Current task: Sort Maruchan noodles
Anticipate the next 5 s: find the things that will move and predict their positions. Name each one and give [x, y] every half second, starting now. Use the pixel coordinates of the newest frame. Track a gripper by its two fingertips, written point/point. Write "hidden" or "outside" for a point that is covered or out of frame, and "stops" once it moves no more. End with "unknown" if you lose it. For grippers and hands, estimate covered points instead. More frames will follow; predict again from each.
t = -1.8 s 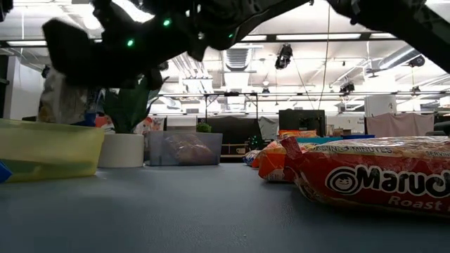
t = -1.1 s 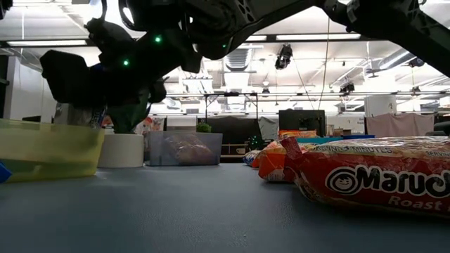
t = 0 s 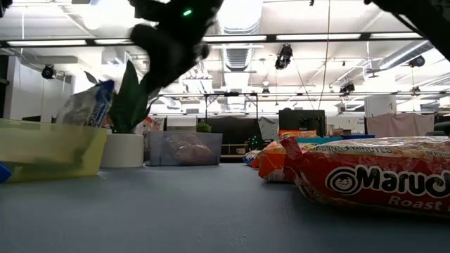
orange Maruchan noodle packet: [285, 154] [285, 154] [285, 154] [285, 154] [285, 154] [285, 154] [285, 154] [285, 154] [285, 154] [291, 149] [293, 140]
robot's left gripper: outside [99, 30]/[99, 30] [135, 9]/[135, 9] [182, 30]/[182, 30] [209, 36]/[209, 36] [222, 81]/[222, 81] [234, 103]/[234, 103] [252, 127]/[252, 127] [261, 141]/[261, 141] [257, 161]/[257, 161] [258, 159]/[258, 159]
robot's right gripper: [153, 92]/[166, 87] [214, 72]/[218, 75] [255, 81]/[258, 83] [285, 112]/[286, 113] [300, 117]/[303, 127] [324, 119]/[333, 132] [329, 127]/[341, 139] [322, 136]/[335, 145] [306, 148]/[318, 157] [291, 142]/[300, 154] [296, 132]/[299, 137]

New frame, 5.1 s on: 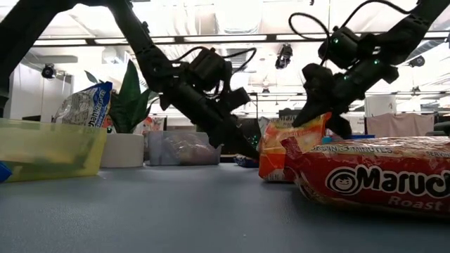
orange Maruchan noodle packet: [294, 138] [296, 123] [297, 109] [298, 124] [299, 129] [301, 133] [300, 133] [299, 133] [295, 133] stops
robot's left gripper: [258, 156]/[258, 156] [254, 94]/[254, 94] [252, 79]/[252, 79] [251, 81]/[251, 81] [251, 81]/[251, 81] [250, 83]/[250, 83] [250, 83]/[250, 83] [252, 87]/[252, 87] [253, 90]/[253, 90] [253, 90]/[253, 90] [250, 97]/[250, 97]
robot's right gripper: [295, 127]/[298, 132] [291, 83]/[293, 88] [295, 94]/[295, 94] [296, 119]/[295, 119] [298, 122]/[298, 122] [298, 102]/[299, 102] [303, 133]/[304, 133] [304, 150]/[304, 150] [300, 149]/[300, 149] [303, 154]/[303, 154] [293, 119]/[293, 119]

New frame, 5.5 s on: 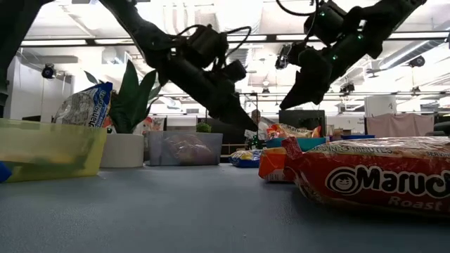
blue Maruchan noodle packet: [251, 159] [251, 159] [251, 158] [249, 158] [237, 158] [219, 160] stops
robot's left gripper: [255, 128]/[255, 128] [244, 147]/[247, 150] [245, 158]/[248, 162] [242, 160]/[242, 160] [198, 158]/[197, 158] [196, 155]/[193, 154] [198, 138]/[194, 136] [194, 143]/[191, 142] [194, 142]/[192, 141] [192, 126]/[191, 126] [192, 138]/[191, 138]
robot's right gripper: [281, 108]/[281, 108] [281, 110]/[281, 110] [281, 111]/[281, 111] [282, 111]/[282, 111] [285, 116]/[285, 116] [285, 117]/[285, 117] [280, 110]/[280, 110] [272, 104]/[272, 104] [263, 121]/[263, 121] [258, 120]/[260, 122] [256, 119]/[269, 134]

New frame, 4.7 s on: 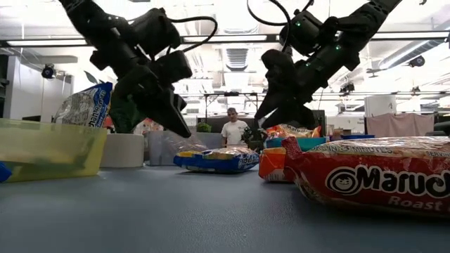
blue Maruchan noodle packet: [217, 160] [216, 160] [216, 160] [216, 159] [212, 158] [212, 149] [216, 129] [214, 112] stops
robot's left gripper: [188, 135]/[187, 134] [188, 148]/[187, 148] [183, 168]/[183, 168] [182, 172]/[181, 172] [184, 170]/[184, 170] [189, 162]/[189, 162] [192, 106]/[191, 105] [191, 75]/[189, 70] [192, 96]/[191, 90] [205, 102]/[201, 93] [204, 101]/[202, 97]
robot's right gripper: [257, 120]/[262, 127] [256, 123]/[272, 137] [243, 143]/[258, 159] [226, 143]/[239, 160] [220, 137]/[227, 148] [223, 145]/[224, 147] [225, 114]/[225, 115] [223, 90]/[223, 90] [222, 89]/[222, 89] stops

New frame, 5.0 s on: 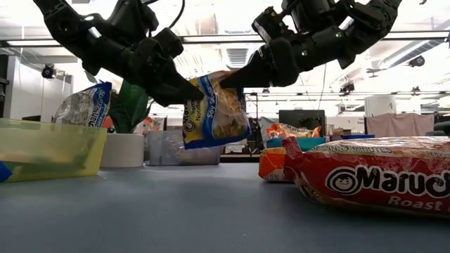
blue Maruchan noodle packet: [216, 110] [212, 111] [201, 61] [139, 67] [76, 72] [65, 102] [62, 122] stops
robot's left gripper: [204, 101]/[202, 97] [203, 99]/[202, 96] [193, 54]/[190, 48] [138, 29]/[131, 21] [82, 51]/[75, 47] [76, 79]/[70, 76] [72, 105]/[67, 102] [72, 107]/[65, 103] [70, 77]/[58, 68] [12, 99]/[9, 98] outside
robot's right gripper: [221, 86]/[221, 86] [222, 78]/[222, 80] [244, 35]/[243, 41] [253, 16]/[251, 22] [250, 25]/[248, 32] [246, 31]/[245, 38] [244, 24]/[243, 32] [244, 24]/[243, 32] [244, 25]/[244, 33] [245, 29]/[245, 36] [246, 30]/[245, 38]

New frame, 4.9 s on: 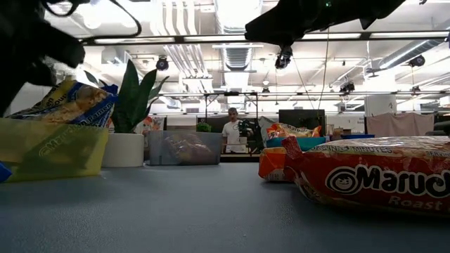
orange Maruchan noodle packet: [295, 164] [295, 164] [295, 164] [292, 164] [277, 162] [267, 162] [263, 162] [261, 162] [261, 160] [262, 158] [262, 156]
robot's left gripper: outside [129, 36]/[128, 36] [179, 48]/[179, 48] [186, 57]/[186, 57] [188, 61]/[188, 61] [212, 93]/[212, 93] [235, 130]/[235, 130] [232, 146]/[232, 146] [235, 158]/[235, 158] [233, 164]/[233, 164] [233, 164]/[233, 164]
robot's right gripper: [246, 30]/[245, 37] [256, 54]/[257, 65] [283, 59]/[284, 73] [309, 140]/[309, 142] [288, 160]/[288, 160] [282, 125]/[282, 125] [304, 128]/[304, 129] [306, 142]/[309, 146] [293, 144]/[307, 157] [268, 141]/[281, 163] [259, 140]/[269, 158]

